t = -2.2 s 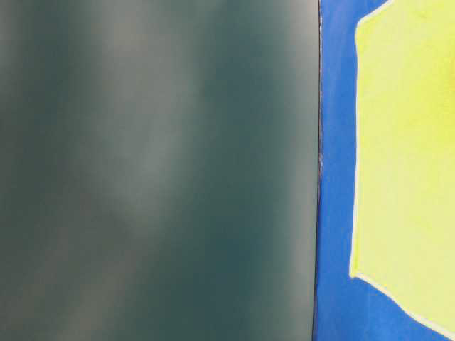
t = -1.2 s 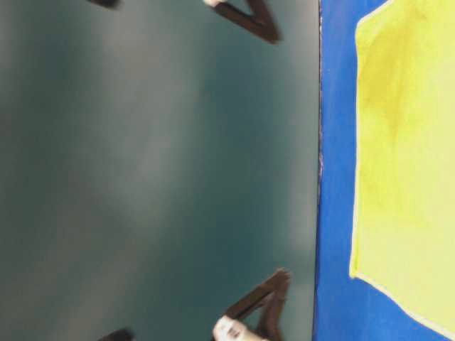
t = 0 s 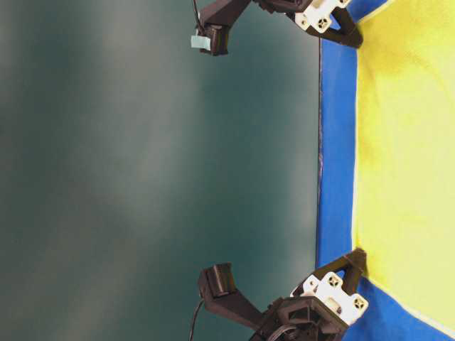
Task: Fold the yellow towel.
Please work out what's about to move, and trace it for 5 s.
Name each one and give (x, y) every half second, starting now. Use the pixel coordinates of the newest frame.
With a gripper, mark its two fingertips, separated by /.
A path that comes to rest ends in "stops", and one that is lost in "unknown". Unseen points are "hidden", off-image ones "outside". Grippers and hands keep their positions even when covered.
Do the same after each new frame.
yellow towel: (416, 156) (410, 154) (405, 155) (428, 153) (431, 157) (434, 160) stops
left gripper: (360, 249)/(365, 254) (334, 249)/(339, 254) (340, 264)/(345, 269) (403, 303)/(411, 309) outside outside outside (378, 299)/(400, 305) (405, 299)/(419, 306) (429, 299)/(435, 307) (414, 295)/(420, 303)
right gripper: (357, 47)/(361, 43) (328, 48)/(333, 44) (324, 45)/(329, 41) (362, 10)/(368, 5) outside outside outside (375, 1)/(395, 0) (397, 1)/(409, 0) (415, 2)/(421, 0) (402, 5)/(407, 2)

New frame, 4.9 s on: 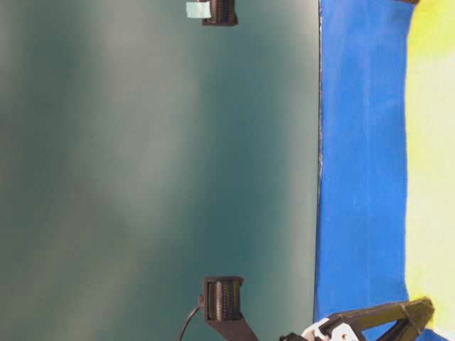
yellow towel: (437, 163) (397, 158) (351, 156) (334, 150) (326, 116) (334, 61) (342, 7) (375, 28) (405, 92) (405, 105) (407, 120)
left gripper: (427, 299)/(433, 308) (339, 284)/(345, 291) (269, 283)/(275, 291) (257, 246)/(264, 254) (256, 159)/(265, 167) (259, 79)/(268, 83) (262, 0)/(270, 0) outside (451, 109)/(454, 116) (454, 136)/(454, 146) (406, 199)/(421, 219)
right gripper: (414, 3)/(419, 0) (327, 7)/(332, 4) (260, 2)/(265, 0) (247, 34)/(252, 29) (233, 70)/(238, 65) (232, 56)/(237, 51) (230, 41)/(235, 37) outside (275, 148)/(279, 143) (277, 156)/(282, 151) (266, 149)/(272, 145)

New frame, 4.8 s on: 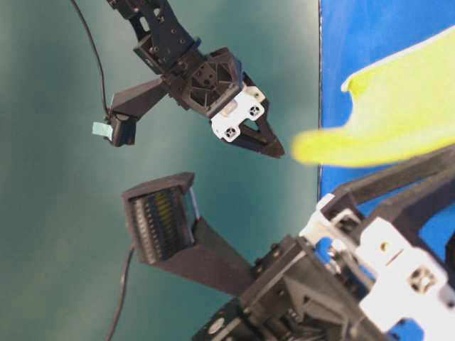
yellow towel: (405, 110) (408, 131) (408, 131) (408, 131) (408, 131) (408, 131) (408, 132) (405, 134) (391, 133) (383, 136) (396, 137)
left gripper: (454, 144)/(454, 156) (349, 264)/(381, 293) outside outside (228, 248)/(236, 253) (333, 183)/(338, 187) (362, 176)/(368, 180) (357, 180)/(362, 184) (324, 177)/(329, 181) (317, 185)/(323, 190) (364, 197)/(371, 202)
right gripper: (278, 157)/(284, 152) (252, 140)/(257, 136) (175, 63)/(181, 57) (181, 32)/(188, 28) (244, 58)/(250, 55) (335, 91)/(341, 87) (360, 97)/(364, 92) (354, 97)/(359, 92) (319, 94)/(324, 90) (304, 94)/(309, 90) (331, 90)/(337, 84)

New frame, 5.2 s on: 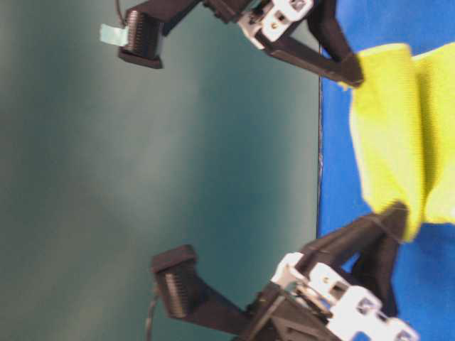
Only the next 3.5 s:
yellow towel: (407, 136) (422, 139) stops
left gripper: (399, 203)/(407, 209) (431, 206)/(448, 211) (396, 222)/(444, 224) (375, 262)/(412, 286) outside outside outside outside
right gripper: (355, 86)/(362, 80) (390, 85)/(403, 79) (384, 73)/(420, 61) (337, 50)/(360, 28) outside outside outside outside

